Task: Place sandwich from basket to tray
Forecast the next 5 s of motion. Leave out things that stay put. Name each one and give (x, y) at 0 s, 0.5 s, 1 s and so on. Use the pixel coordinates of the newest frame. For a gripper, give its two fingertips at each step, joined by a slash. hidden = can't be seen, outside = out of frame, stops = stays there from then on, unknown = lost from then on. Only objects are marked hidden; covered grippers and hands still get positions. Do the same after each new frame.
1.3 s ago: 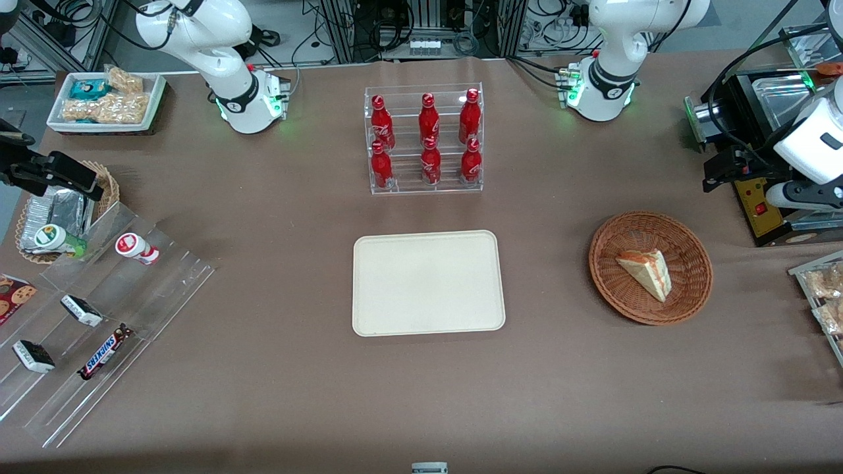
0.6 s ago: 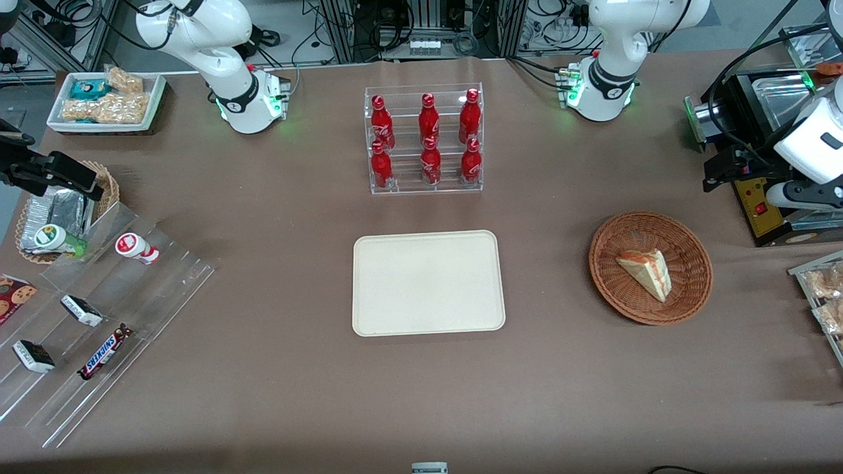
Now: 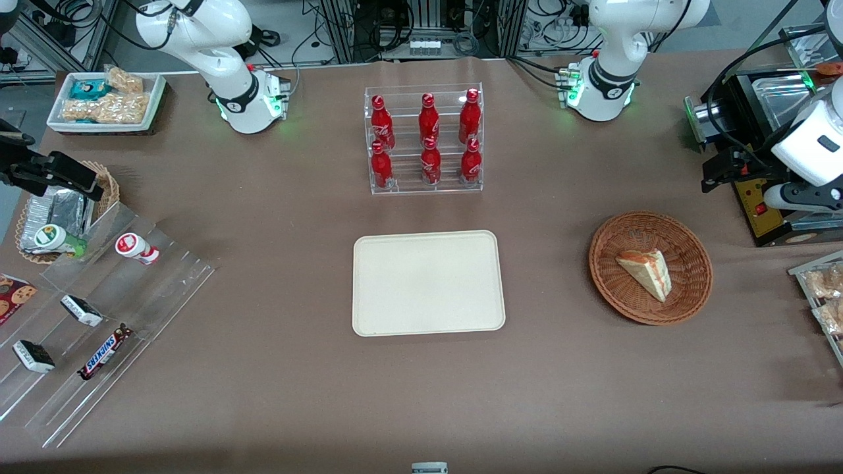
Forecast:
triangular sandwich: (647, 273) (647, 273) (647, 273) (647, 273) (647, 273) (647, 273) (645, 275) (620, 279) (549, 293) (474, 302) (448, 299)
gripper: (705, 188)/(760, 192) (696, 203)/(747, 206) (673, 231)/(717, 232) (667, 243)/(707, 239) (659, 261)/(687, 239) (649, 273)/(669, 246) (644, 269)/(652, 258) (632, 271)/(638, 265) (547, 275)/(552, 273) (469, 289)/(474, 287) (429, 280)/(434, 280)

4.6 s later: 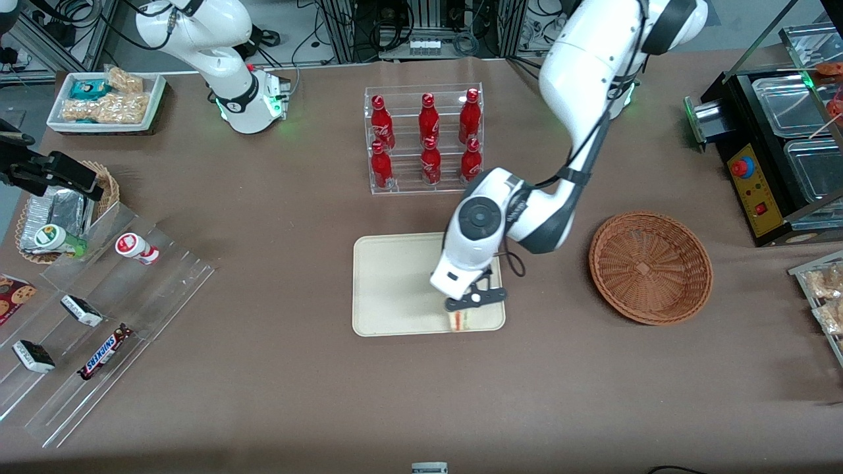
triangular sandwich: (457, 303) (445, 298) (434, 293) (424, 290) stops
gripper: (454, 286)/(460, 285) (426, 277)/(431, 277) (422, 275)/(431, 273) (409, 273)/(444, 266) (460, 266)/(500, 256) (548, 263)/(590, 256) (636, 242)/(682, 240) (706, 213)/(756, 215) (728, 211)/(784, 217) (715, 195)/(770, 203) (706, 197)/(761, 206)

